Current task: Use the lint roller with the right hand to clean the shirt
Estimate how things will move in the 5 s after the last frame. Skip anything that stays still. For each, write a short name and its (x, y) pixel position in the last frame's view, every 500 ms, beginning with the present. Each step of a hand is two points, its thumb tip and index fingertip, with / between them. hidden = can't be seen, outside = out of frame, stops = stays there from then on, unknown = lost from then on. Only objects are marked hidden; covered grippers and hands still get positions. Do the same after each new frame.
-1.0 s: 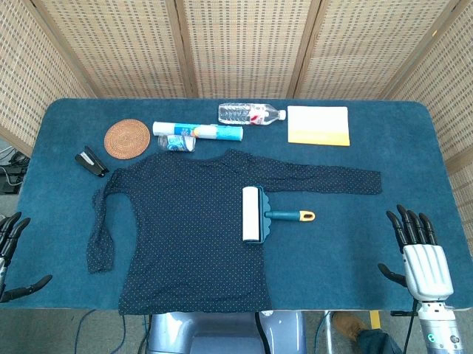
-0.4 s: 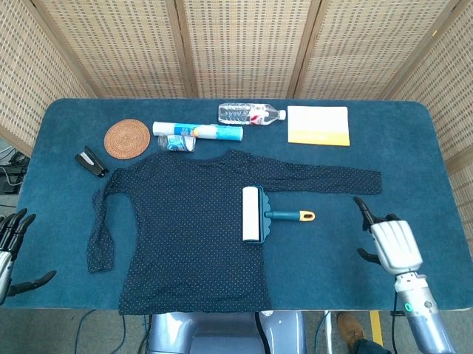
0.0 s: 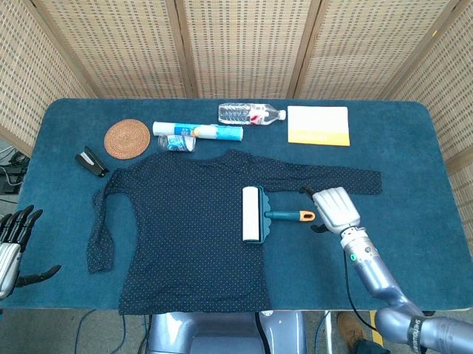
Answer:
teal lint roller with white roll: (266, 215) (266, 215) (266, 215) (266, 215) (266, 214) (259, 204) (248, 187) (235, 193) (216, 219) (205, 242) (210, 239)
right robot hand: (311, 227)/(300, 191) (290, 225)/(282, 203) (287, 223)/(282, 206) (287, 221)/(283, 207) (287, 219)/(282, 206) (278, 203)/(273, 193) (262, 184)/(254, 175) (252, 183)/(244, 173) (233, 209)/(225, 199) (223, 233)/(212, 222) (229, 229)/(217, 219)

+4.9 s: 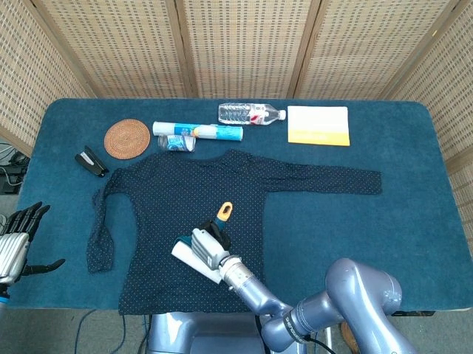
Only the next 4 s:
teal lint roller with white roll: (204, 247) (236, 207) (237, 207) (220, 231) (214, 242) (240, 216) (257, 201) stops
right robot hand: (222, 237)/(211, 226) (255, 198)/(243, 188) (256, 198)/(244, 188) (240, 222)/(227, 212) (234, 231)/(221, 223) (260, 206)/(248, 198) (282, 190)/(252, 177) (293, 196)/(269, 167) (323, 227)/(314, 181)

